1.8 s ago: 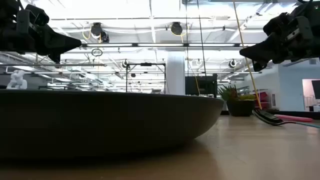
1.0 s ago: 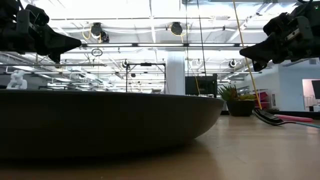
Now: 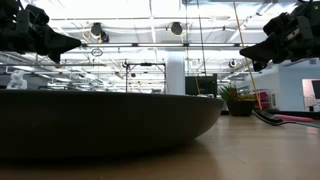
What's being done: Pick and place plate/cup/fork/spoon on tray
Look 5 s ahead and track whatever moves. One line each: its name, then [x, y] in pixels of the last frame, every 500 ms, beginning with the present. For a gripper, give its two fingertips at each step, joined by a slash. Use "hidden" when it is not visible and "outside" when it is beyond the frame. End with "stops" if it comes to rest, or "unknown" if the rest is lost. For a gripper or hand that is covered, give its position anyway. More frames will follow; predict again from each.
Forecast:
robot's left gripper: [81, 44]/[81, 43] [80, 28]/[80, 27] [78, 24]/[77, 22] [82, 41]/[82, 39] [77, 52]/[77, 51] [64, 77]/[65, 70] [70, 78]/[84, 67] [64, 95]/[73, 90] [66, 102]/[76, 98] [67, 108]/[77, 105] [67, 113]/[77, 111]
robot's right gripper: [241, 54]/[241, 54] [241, 54]/[241, 54] [241, 54]/[241, 54] [240, 54]/[240, 54] [240, 54]/[240, 54] [241, 58]/[241, 58] [242, 62]/[242, 62] [240, 56]/[240, 56] stops

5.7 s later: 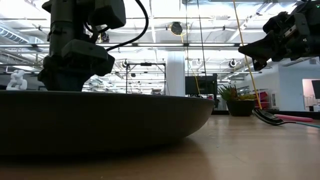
dark round plate: [69, 123] [80, 126] [84, 116] [89, 72] [104, 85] [100, 96] [102, 97] [103, 99] [103, 100] [100, 101] [98, 102]
robot's left gripper: [66, 117]/[70, 116] [72, 114]/[72, 114] [72, 109]/[73, 109] [86, 90]/[86, 90] [91, 86]/[91, 86] [88, 89]/[88, 89] [88, 92]/[88, 91] [86, 93]/[86, 93] [83, 94]/[83, 94] [79, 95]/[79, 95] [77, 95]/[78, 95]
robot's right gripper: [239, 52]/[239, 52] [239, 52]/[239, 52] [239, 53]/[239, 53] [239, 53]/[239, 53] [239, 52]/[239, 52] [239, 52]/[239, 52] [240, 57]/[240, 57] stops

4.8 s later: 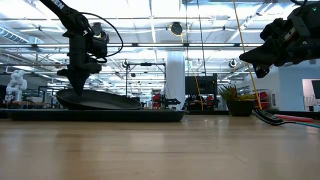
dark round plate: [98, 101] [98, 104] [98, 108] stops
robot's left gripper: [78, 95]/[78, 95] [77, 102]/[77, 102] [79, 106]/[80, 106] [76, 105]/[82, 106] [87, 93]/[92, 93] [140, 51]/[144, 48] [141, 34]/[142, 27] [127, 20]/[125, 12] [127, 22]/[125, 17] outside outside
robot's right gripper: [240, 59]/[240, 59] [240, 58]/[240, 58] [240, 58]/[240, 58] [240, 58]/[240, 58] [239, 49]/[239, 49] [239, 33]/[239, 33] [233, 38]/[232, 39] [207, 22]/[206, 28] [180, 61]/[185, 68] [176, 85]/[183, 93] [180, 98]/[189, 105]

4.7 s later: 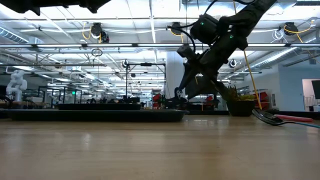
dark round plate: [98, 109] [98, 109] [97, 109] [97, 109] [97, 109] [82, 109] [61, 109] [69, 109] [85, 109] [99, 109] [99, 109]
dark rectangular tray: [95, 116] [95, 116] [91, 116] [91, 116] [92, 116] [87, 117] [88, 121] [105, 122] [116, 121] [127, 121] [137, 123]
robot's left gripper: outside [114, 6]/[111, 3] [104, 10]/[103, 10] [103, 15]/[102, 14] [103, 16]/[102, 15] [103, 16]/[102, 15] [103, 17]/[101, 16] [102, 19]/[101, 19] stops
robot's right gripper: [178, 90]/[186, 98] [173, 99]/[182, 107] [171, 94]/[178, 103] [175, 99]/[183, 106] [171, 110]/[179, 117] [178, 118]/[180, 119] [189, 122]/[190, 123] [217, 109]/[218, 109] [228, 111]/[229, 111] [242, 117]/[244, 118] [256, 119]/[258, 120]

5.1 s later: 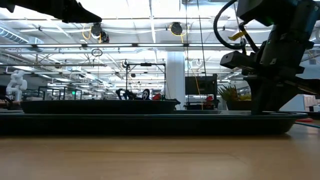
dark rectangular tray: [139, 123] [145, 125] stops
robot's left gripper: [102, 20]/[101, 19] [102, 20]/[101, 19] [102, 20]/[101, 20] [102, 20]/[101, 20] [102, 20]/[101, 20] [103, 16]/[102, 15] [103, 16]/[102, 14] [103, 13]/[103, 11] [103, 16]/[102, 15] [103, 16]/[102, 14] [103, 11]/[103, 9]
robot's right gripper: [258, 119]/[261, 120] [267, 120]/[269, 121] [255, 117]/[274, 123] [247, 99]/[265, 107] [242, 68]/[254, 76] [202, 6]/[209, 11] outside outside outside outside/[251, 15] outside

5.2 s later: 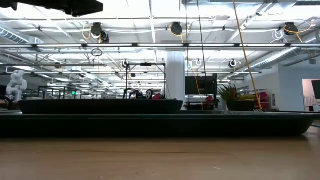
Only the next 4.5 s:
green translucent cup: hidden hidden hidden hidden hidden hidden [319, 56] [294, 62] [253, 69] [220, 71]
robot's left gripper: [103, 8]/[103, 6] [103, 7]/[103, 3] [103, 7]/[103, 4] [103, 8]/[103, 5] [103, 8]/[103, 5] [103, 7]/[103, 3] [103, 1]/outside stops
robot's right gripper: outside outside outside outside outside outside outside [290, 23]/[290, 23] [253, 46]/[253, 46] [224, 50]/[224, 50]

